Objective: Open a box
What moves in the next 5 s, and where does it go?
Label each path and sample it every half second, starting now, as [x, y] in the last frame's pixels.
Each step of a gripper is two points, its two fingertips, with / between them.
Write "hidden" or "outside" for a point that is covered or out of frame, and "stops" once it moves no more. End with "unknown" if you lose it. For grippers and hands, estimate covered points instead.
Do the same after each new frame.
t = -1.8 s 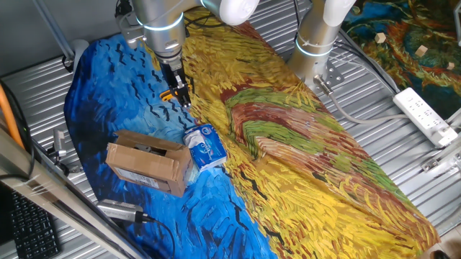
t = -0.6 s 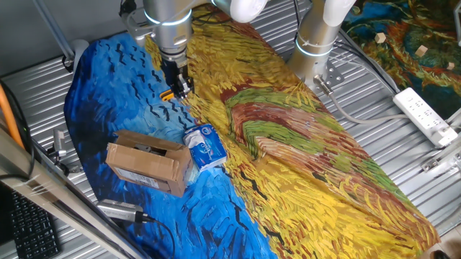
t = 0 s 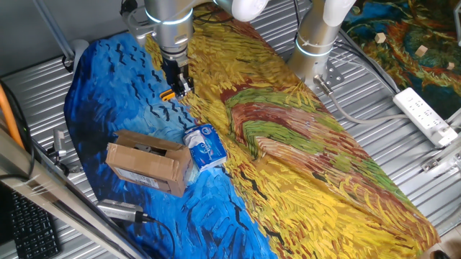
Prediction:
gripper: [178, 95]/[178, 95] [178, 95]/[178, 95] [178, 95]/[178, 95] [178, 95]/[178, 95] [177, 95]/[177, 95] [164, 101]/[164, 101] [152, 113]/[152, 113] [146, 125]/[146, 125] [148, 133]/[148, 133] [149, 137]/[149, 137] [149, 137]/[149, 137]

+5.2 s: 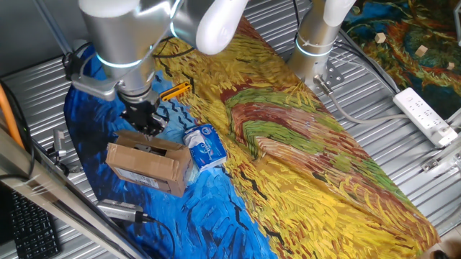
gripper: [150, 137]/[150, 137] [141, 144]/[141, 144] [144, 149]/[144, 149] [142, 151]/[142, 151] [141, 152]/[141, 152] [145, 151]/[145, 151] [146, 151]/[146, 151] [148, 150]/[148, 150] [149, 149]/[149, 149] [152, 142]/[152, 142] [154, 133]/[154, 133]

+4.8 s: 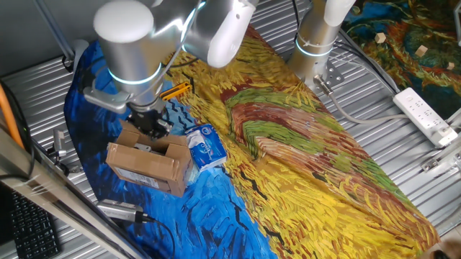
gripper: [153, 137]/[153, 137] [156, 130]/[156, 130] [157, 131]/[157, 131] [158, 131]/[158, 131] [158, 131]/[158, 131] [158, 132]/[158, 132] [157, 135]/[157, 135] [157, 139]/[157, 139] [157, 138]/[157, 138] [160, 131]/[160, 131] [156, 130]/[156, 130]

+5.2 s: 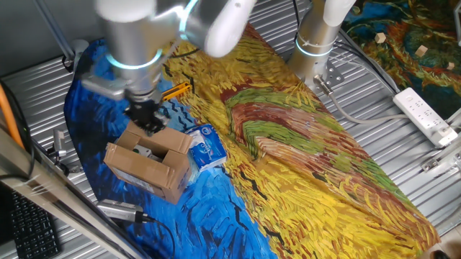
gripper: [149, 133]/[149, 133] [144, 141]/[144, 141] [140, 147]/[140, 147] [138, 151]/[138, 151] [133, 155]/[133, 155] [129, 160]/[129, 160] [128, 164]/[128, 164] [126, 171]/[126, 171] [125, 174]/[125, 174] [126, 180]/[126, 180] [127, 184]/[127, 184]

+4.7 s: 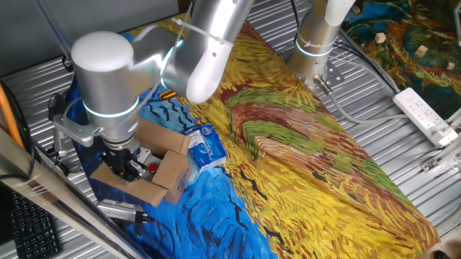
gripper: [127, 181]/[127, 181] [127, 185]/[127, 185] [127, 187]/[127, 187] [128, 189]/[128, 189] [129, 188]/[129, 188] [132, 185]/[132, 185] [132, 185]/[132, 185] [131, 184]/[131, 184] [133, 180]/[133, 180] [138, 174]/[138, 174] [146, 166]/[146, 166]

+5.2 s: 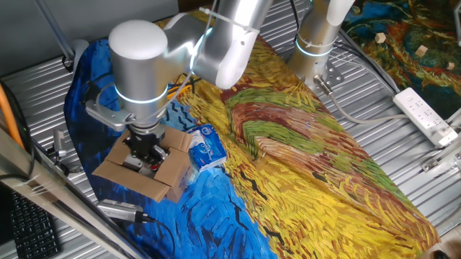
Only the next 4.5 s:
gripper: [147, 165]/[147, 165] [152, 161]/[152, 161] [156, 161]/[156, 161] [157, 162]/[157, 162] [158, 162]/[158, 162] [160, 164]/[160, 164] [161, 163]/[161, 163] [161, 161]/[161, 161] stops

